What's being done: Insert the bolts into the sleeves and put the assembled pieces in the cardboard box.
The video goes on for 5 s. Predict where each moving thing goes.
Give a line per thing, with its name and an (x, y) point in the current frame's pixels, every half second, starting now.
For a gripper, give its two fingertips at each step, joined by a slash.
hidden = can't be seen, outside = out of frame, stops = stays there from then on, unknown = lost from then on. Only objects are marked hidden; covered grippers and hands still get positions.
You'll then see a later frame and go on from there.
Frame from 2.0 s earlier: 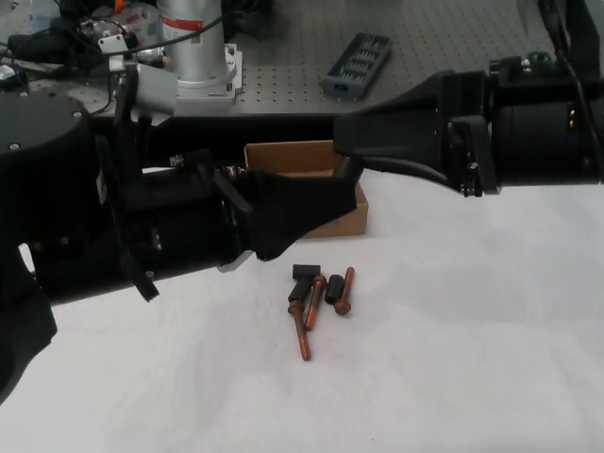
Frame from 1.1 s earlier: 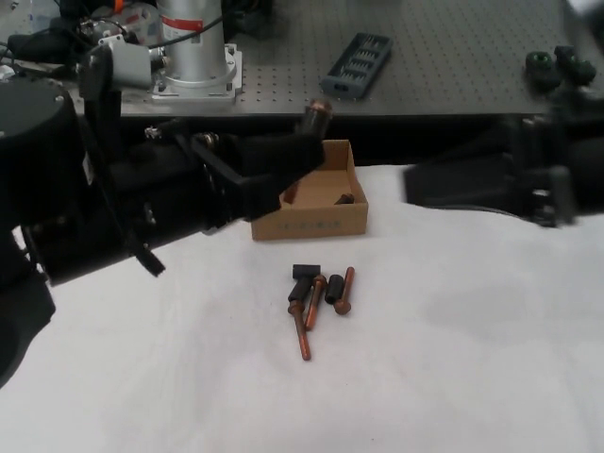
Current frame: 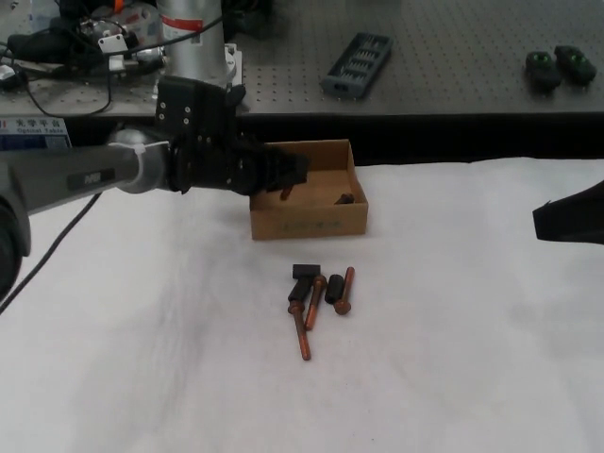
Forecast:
copper bolt: (293, 178) (306, 197) (317, 211) (317, 211) (317, 211) (317, 211) (317, 211) hidden hidden hidden hidden
black sleeve: (296, 171) (310, 191) (321, 207) (321, 207) (321, 207) (321, 207) (321, 207) hidden hidden hidden hidden
left gripper: (305, 174)/(301, 164) (300, 176)/(301, 153) (284, 178)/(292, 143) (219, 236)/(234, 199) (160, 319)/(168, 295) (122, 323)/(119, 313) (119, 306)/(114, 300) (124, 291)/(117, 285) (125, 285)/(118, 279) (125, 285)/(118, 279) (126, 278)/(120, 273)
right gripper: (535, 225)/(542, 220) (536, 225)/(542, 220) (537, 232)/(544, 227) (540, 254)/(547, 248) (514, 259)/(521, 253) (447, 268)/(456, 261) (338, 266)/(350, 262) (299, 316)/(320, 311) (293, 327)/(316, 322) (284, 321)/(307, 315) (285, 325)/(308, 319)

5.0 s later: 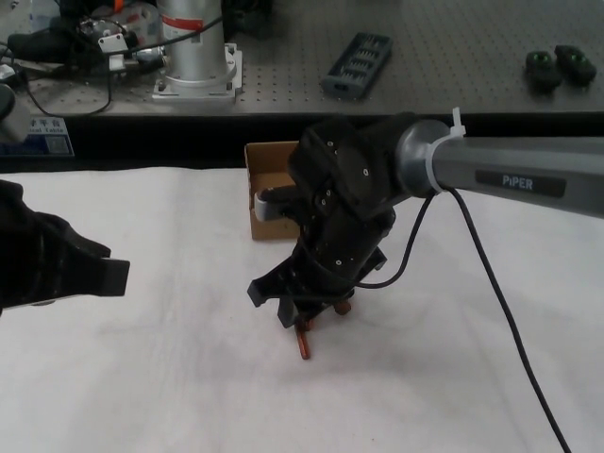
copper bolt: (299, 329) (296, 329) (301, 327) (320, 302) (424, 306) (549, 316) (568, 313) (576, 312) (576, 312) (574, 309) (571, 304)
left gripper: (126, 278)/(120, 273) (126, 274)/(119, 268) (121, 270)/(114, 264) (122, 271)/(115, 266) (194, 295)/(188, 286) (285, 325)/(279, 310) (323, 322)/(304, 304) (336, 325)/(308, 305) (336, 329)/(303, 308) (329, 320)/(301, 302) (317, 302)/(300, 289)
right gripper: (285, 325)/(308, 319) (283, 330)/(307, 324) (293, 329)/(304, 325) (311, 306)/(322, 300) (410, 308)/(422, 300) (530, 316)/(543, 305) (548, 313)/(560, 303) (555, 312)/(566, 302) (555, 312)/(566, 302) (553, 309)/(564, 298) (550, 302)/(561, 292)

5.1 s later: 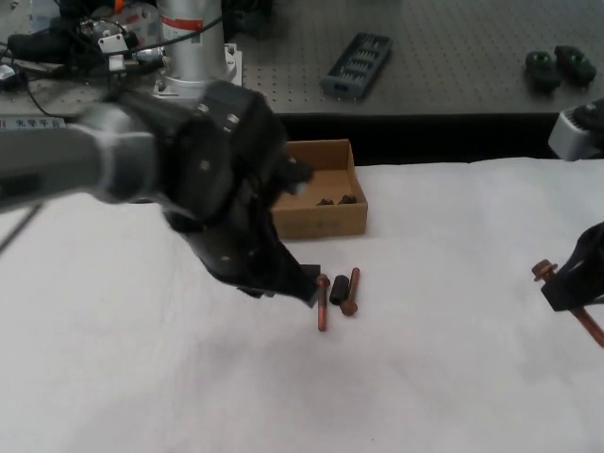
copper bolt: (571, 303) (463, 218) (404, 140) (374, 134) (377, 121) (385, 114) (384, 113) (384, 113) (383, 109) (394, 94) (431, 55)
black sleeve: hidden (324, 282) (361, 227) (369, 207) (371, 201) (371, 196) (371, 186) (372, 177) (373, 170) (372, 159) (365, 150)
left gripper: (314, 298)/(300, 286) (325, 304)/(319, 291) (364, 249)/(358, 239) (373, 230)/(366, 220) (375, 224)/(368, 215) (374, 219)/(368, 209) (375, 209)/(368, 200) (376, 201)/(369, 191) (377, 193)/(371, 184) (376, 181)/(369, 172) (370, 172)/(363, 163)
right gripper: (549, 301)/(561, 291) (447, 208)/(456, 199) (391, 126)/(398, 118) (360, 119)/(367, 112) (363, 105)/(370, 98) (371, 97)/(379, 91) (370, 97)/(377, 90) (370, 96)/(377, 89) (369, 92)/(377, 85) (379, 78)/(387, 72) (417, 38)/(425, 31)

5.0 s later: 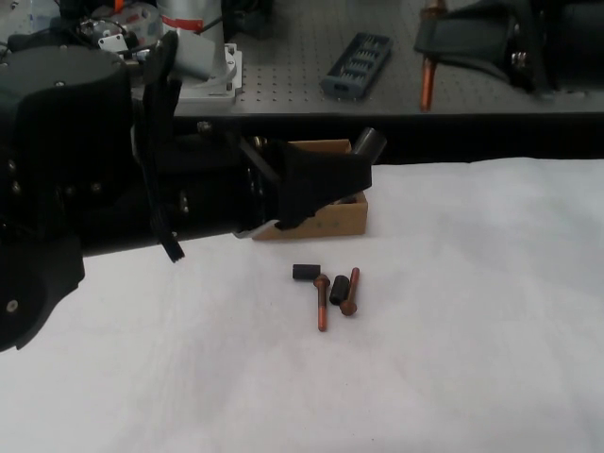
copper bolt: (431, 55) (428, 79) (421, 52) (417, 45) (414, 44) (410, 43) (410, 43) (409, 43) (407, 43) (404, 45) (395, 55)
black sleeve: (365, 150) (366, 151) (373, 134) (379, 131) (384, 131) (389, 130) (388, 112) (386, 108) (385, 110) (383, 112) (381, 121)
left gripper: (370, 172)/(363, 163) (372, 173)/(365, 164) (377, 158)/(371, 149) (382, 155)/(376, 146) (387, 155)/(380, 146) (392, 155)/(385, 146) (393, 139)/(387, 130) (392, 135)/(385, 127) (390, 136)/(384, 127) (389, 138)/(383, 129) (391, 147)/(384, 139)
right gripper: (417, 38)/(425, 31) (418, 64)/(427, 57) (413, 35)/(422, 27) (409, 28)/(418, 20) (405, 27)/(415, 18) (402, 26)/(411, 17) (402, 26)/(411, 17) (401, 25)/(410, 16) (399, 24)/(408, 15) (395, 25)/(404, 17) (383, 39)/(391, 32)

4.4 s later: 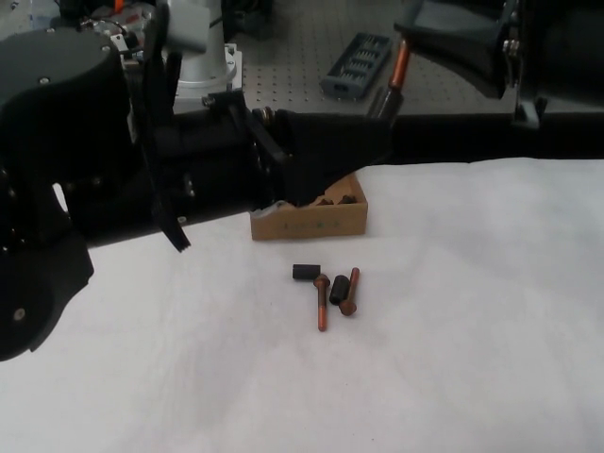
copper bolt: (406, 43) (397, 53) (388, 63) (379, 80) (375, 89) (375, 94) (375, 93) (377, 80) (374, 77) (362, 79) (346, 94)
black sleeve: (383, 110) (382, 119) (380, 128) (372, 118) (368, 114) (368, 114) (368, 112) (367, 103) (366, 92) (364, 68) (354, 71)
left gripper: (389, 136)/(382, 127) (391, 145)/(384, 137) (393, 155)/(386, 146) (383, 147)/(377, 138) (379, 144)/(372, 135) (377, 145)/(371, 136) (376, 142)/(371, 134) (377, 132)/(371, 122) (377, 121)/(371, 111) (374, 101)/(368, 90) (362, 102)/(356, 91)
right gripper: (397, 23)/(407, 14) (386, 36)/(394, 29) (374, 50)/(381, 43) (367, 66)/(375, 60) (363, 73)/(371, 67) (361, 73)/(369, 68) (360, 72)/(371, 69) (363, 71)/(378, 72) (363, 88)/(375, 86) (356, 130)/(358, 117) (379, 167)/(376, 149)

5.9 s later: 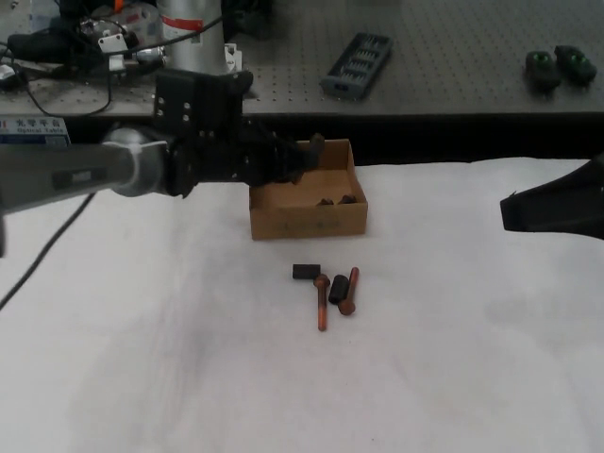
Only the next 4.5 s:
copper bolt: (306, 159) (301, 205) stops
black sleeve: (311, 151) (307, 200) stops
left gripper: (315, 163)/(311, 155) (313, 176)/(296, 160) (307, 146)/(304, 127) (252, 208)/(262, 185) (186, 293)/(207, 265) (119, 377)/(152, 346) (111, 382)/(144, 345) (115, 368)/(148, 327) (118, 357)/(151, 313) (120, 344)/(154, 297)
right gripper: (504, 217)/(503, 210) (504, 217)/(503, 210) (507, 232)/(505, 224) (512, 240)/(512, 233) (517, 246)/(519, 240) (523, 253)/(527, 247) (441, 260)/(457, 263) (363, 277)/(389, 283) (340, 293)/(368, 296) (340, 293)/(365, 295)

